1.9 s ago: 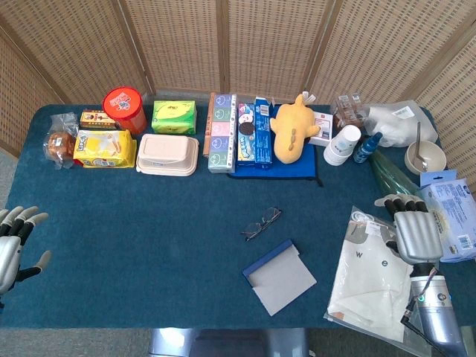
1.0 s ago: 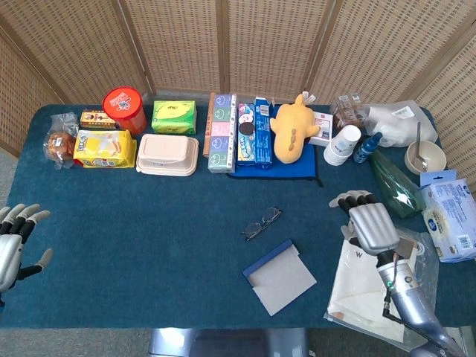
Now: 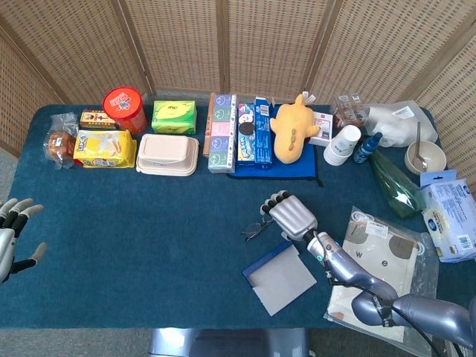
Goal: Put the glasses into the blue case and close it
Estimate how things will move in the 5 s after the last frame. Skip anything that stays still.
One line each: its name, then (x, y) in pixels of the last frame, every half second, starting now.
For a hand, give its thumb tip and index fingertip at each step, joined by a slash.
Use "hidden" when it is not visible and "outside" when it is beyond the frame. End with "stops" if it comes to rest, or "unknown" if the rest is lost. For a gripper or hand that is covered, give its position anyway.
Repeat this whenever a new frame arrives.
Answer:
thin-framed glasses: (262, 224) (262, 224) (262, 224) (262, 224) (261, 223) (260, 222) (258, 220) (263, 219) (280, 228) (290, 247) (295, 266)
left robot hand: (44, 244)/(42, 208) (41, 245)/(38, 208) (33, 247)/(29, 211) (27, 248)/(22, 211) (24, 249)/(18, 212) (22, 249)/(15, 213) (22, 249)/(15, 212) (24, 247)/(17, 210) (31, 245)/(26, 207) (33, 241)/(29, 204) (33, 239)/(29, 202)
right robot hand: (283, 234)/(262, 211) (272, 233)/(252, 214) (266, 232)/(247, 215) (262, 230)/(245, 217) (261, 229)/(247, 218) (260, 227)/(249, 219) (258, 226)/(249, 218) (263, 224)/(253, 216) (282, 232)/(272, 221) (294, 251)/(282, 239) (300, 270)/(288, 257)

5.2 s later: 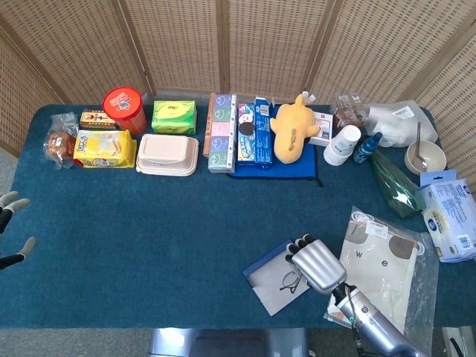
thin-framed glasses: (296, 273) (295, 277) (286, 277) (287, 276) (287, 276) (287, 276) (287, 276) (287, 276) (284, 275) (278, 273) (275, 272)
left robot hand: (33, 239)/(28, 202) (31, 240)/(26, 203) (28, 241)/(22, 204) (26, 241)/(20, 204) (27, 240)/(21, 203) (26, 241)/(20, 203) (25, 242)/(19, 203) (23, 243)/(16, 204) (18, 244)/(10, 205) (14, 244)/(5, 205) (13, 243)/(4, 205)
right robot hand: (301, 276)/(289, 263) (300, 280)/(287, 267) (292, 280)/(277, 267) (290, 270)/(274, 255) (290, 269)/(270, 250) (291, 271)/(261, 240) (297, 274)/(266, 242) (298, 279)/(268, 248) (293, 278)/(261, 247) (285, 274)/(251, 244) (285, 271)/(250, 241)

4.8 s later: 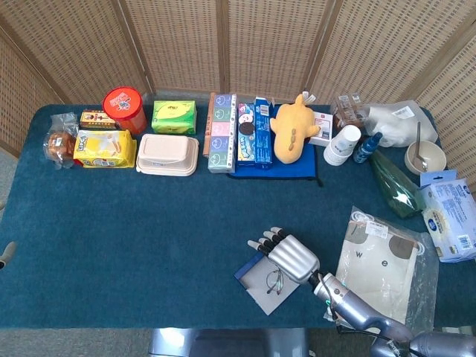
thin-framed glasses: (275, 272) (275, 272) (275, 272) (274, 273) (267, 272) (264, 267) (267, 263) (269, 263) (269, 263) (266, 264) (263, 259)
blue glasses case with grey lining: (271, 276) (271, 276) (271, 276) (271, 276) (271, 276) (272, 273) (274, 269) (274, 269) (274, 269) (274, 269) (271, 266)
left robot hand: (13, 243)/(4, 205) (13, 243)/(4, 205) (14, 243)/(5, 205) (9, 245)/(0, 208) outside outside (1, 248)/(0, 210) (3, 247)/(0, 209) (4, 245)/(0, 208) outside outside
right robot hand: (283, 272)/(248, 242) (288, 270)/(253, 239) (291, 272)/(256, 238) (282, 274)/(245, 241) (274, 268)/(237, 234) (271, 261)/(234, 226) (276, 257)/(241, 222) (281, 261)/(248, 226) (282, 267)/(250, 232) (263, 272)/(231, 237) (261, 266)/(230, 231)

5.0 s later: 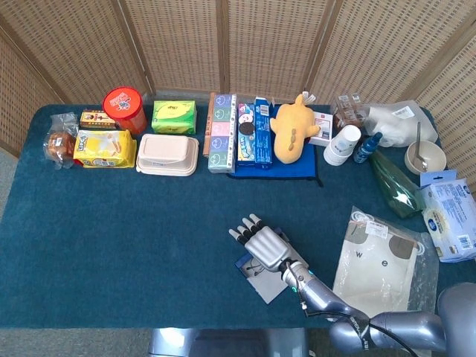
thin-framed glasses: (263, 259) (264, 258) (266, 252) (270, 248) (270, 248) (268, 246) (267, 245) (267, 245) (267, 245) (268, 244) (281, 246)
blue glasses case with grey lining: (271, 266) (271, 266) (274, 259) (276, 254) (276, 254) (276, 254) (276, 254) (276, 254) (276, 254) (277, 254) (287, 260)
left robot hand: outside (1, 248)/(0, 210) (1, 248)/(0, 210) (3, 248)/(0, 210) (4, 248)/(0, 210) (4, 249)/(0, 210) (4, 249)/(0, 210) (8, 249)/(0, 210) (7, 251)/(0, 210) (11, 250)/(0, 210) (19, 248)/(12, 208)
right robot hand: (261, 266)/(230, 231) (264, 259)/(233, 224) (269, 248)/(237, 212) (273, 242)/(242, 205) (276, 248)/(245, 212) (261, 255)/(234, 217) (260, 253)/(233, 216) (269, 252)/(242, 216) (266, 254)/(245, 228) (271, 255)/(257, 226) (287, 257)/(280, 227)

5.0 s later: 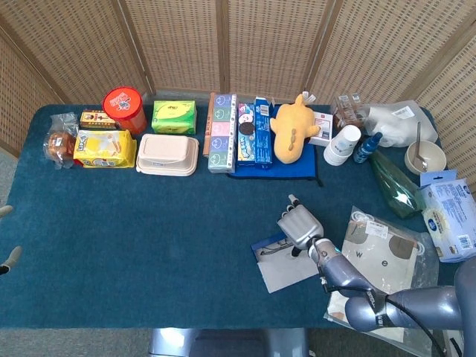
thin-framed glasses: (281, 246) (285, 255) (286, 257) (286, 257) (285, 268) (285, 275) (286, 277) (287, 283) (284, 288) (281, 292) (281, 292)
blue glasses case with grey lining: (287, 260) (287, 269) (286, 271) (286, 271) (286, 283) (286, 290) (286, 291) (286, 297) (281, 303) (279, 306) (278, 307)
left robot hand: (19, 248)/(12, 208) (23, 247)/(17, 207) (19, 249)/(12, 210) (21, 250)/(13, 210) (21, 251)/(14, 211) (22, 251)/(14, 211) (28, 248)/(22, 208) (28, 248)/(22, 208) (25, 251)/(18, 211) stops
right robot hand: (287, 257)/(280, 227) (292, 270)/(286, 239) (283, 271)/(276, 239) (277, 271)/(279, 239) (275, 283)/(276, 251) (276, 288)/(277, 255) (287, 290)/(291, 259) (292, 299)/(294, 266) (288, 305)/(288, 270) (283, 308)/(283, 273) (284, 302)/(282, 263)

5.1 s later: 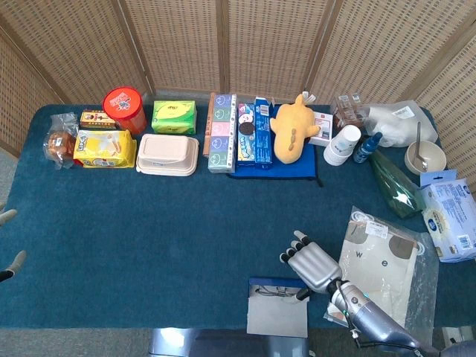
left robot hand: (23, 252)/(16, 212) (28, 245)/(20, 204) (29, 241)/(20, 199) (27, 244)/(15, 202) (21, 250)/(10, 207) (10, 258)/(0, 217) (3, 262)/(0, 221) outside outside outside outside
right robot hand: (284, 300)/(282, 260) (318, 303)/(296, 251) (330, 319)/(307, 270) (332, 331)/(307, 286) (327, 338)/(301, 294) (311, 345)/(292, 297) (306, 343)/(289, 296) (303, 344)/(288, 297) (300, 341)/(286, 295) (303, 338)/(286, 289) (297, 335)/(277, 287)

